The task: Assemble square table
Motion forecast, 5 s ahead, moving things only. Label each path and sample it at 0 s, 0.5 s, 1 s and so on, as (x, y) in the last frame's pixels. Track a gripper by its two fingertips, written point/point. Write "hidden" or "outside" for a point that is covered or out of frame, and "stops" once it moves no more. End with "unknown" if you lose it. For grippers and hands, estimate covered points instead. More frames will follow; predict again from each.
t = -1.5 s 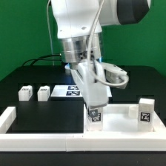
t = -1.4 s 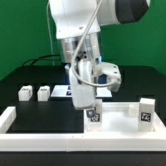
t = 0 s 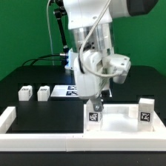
gripper: (105, 98)/(100, 109) (106, 91)/(105, 101) (106, 91)/(105, 101) (94, 92)/(109, 97) (88, 95)/(110, 97) (80, 100)/(108, 99) (69, 106)/(96, 103) (69, 121)/(96, 119) (74, 127)/(100, 126) (83, 127)/(87, 127) (83, 127)/(86, 127)

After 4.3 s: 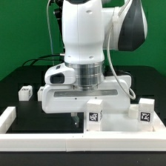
white square tabletop: (122, 123) (121, 122) (121, 122) (107, 120) (92, 117) (83, 115) (83, 115) (86, 116) (87, 117) (85, 116) (84, 117)
white table leg: (94, 116) (95, 116) (95, 116) (90, 114) (89, 112) (95, 109) (103, 108) hidden hidden hidden hidden
white table leg: (146, 116) (146, 116) (146, 116) (135, 109) (124, 102) (112, 96) hidden hidden (94, 93) (86, 93) (80, 93)
gripper: (81, 127)/(92, 127) (84, 127)/(86, 127) (83, 127)/(86, 127) (72, 126)/(75, 126) (70, 127)/(71, 126) (72, 128)/(73, 127) (95, 130)/(95, 129) (100, 130)/(99, 129) (106, 130)/(104, 129) (113, 125)/(111, 124) (111, 124)/(109, 124)

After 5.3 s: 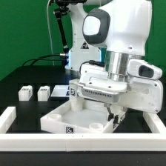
white square tabletop: (84, 118) (80, 120) (96, 120) (96, 123) (112, 123) (112, 123) (111, 123) (110, 123) stops
white table leg: (116, 99) (109, 97) (114, 96) (115, 98) (129, 99) (129, 99) (129, 99) (128, 99) stops
white table leg: (77, 94) (67, 95) (72, 95) (73, 98) (87, 99) (87, 99) (86, 99) (85, 99) stops
gripper: (115, 123)/(112, 122) (113, 122)/(110, 122) (126, 120)/(124, 119) (126, 120)/(123, 120) (143, 121)/(141, 121) (143, 122)/(141, 121) (142, 123)/(123, 119) (142, 125)/(116, 118) (141, 111)/(114, 104) (101, 81)/(75, 70) (66, 81)/(44, 70)

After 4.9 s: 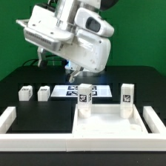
gripper: (66, 81)/(43, 69) (64, 82)/(47, 70) (48, 90)/(45, 79) (37, 90)/(45, 80) (35, 90)/(49, 82) (27, 91)/(47, 87) (29, 90)/(50, 88) (32, 90)/(53, 88) (32, 92)/(53, 90) (33, 93)/(54, 91) (37, 94)/(56, 93)

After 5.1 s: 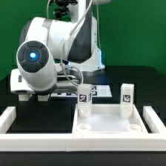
white table leg: (44, 93) (48, 93) (48, 88) (49, 82) (47, 78) (44, 74) (45, 76) (56, 74) (62, 75) (73, 81) (103, 86)
gripper: (37, 94)/(56, 93) (42, 94)/(53, 93) (43, 94)/(52, 94) (43, 83)/(52, 81) (42, 79)/(52, 78) (37, 77)/(47, 76) (37, 78)/(48, 77) (61, 73)/(74, 73) (55, 74)/(68, 74) (84, 82)/(97, 82) (119, 88)/(132, 87)

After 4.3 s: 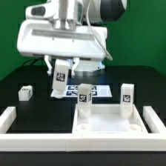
white table leg: (60, 78) (91, 84) (121, 90) (134, 96) (135, 103) (136, 109) (136, 112) stops
gripper: (57, 77)/(70, 78) (123, 88)/(137, 86) (120, 88)/(134, 87) (131, 99)/(144, 99) (127, 106)/(140, 105) (130, 106)/(143, 106) (129, 111)/(142, 110) (124, 112)/(147, 110) (121, 112)/(150, 110) (122, 102)/(152, 100) (121, 100)/(151, 97)

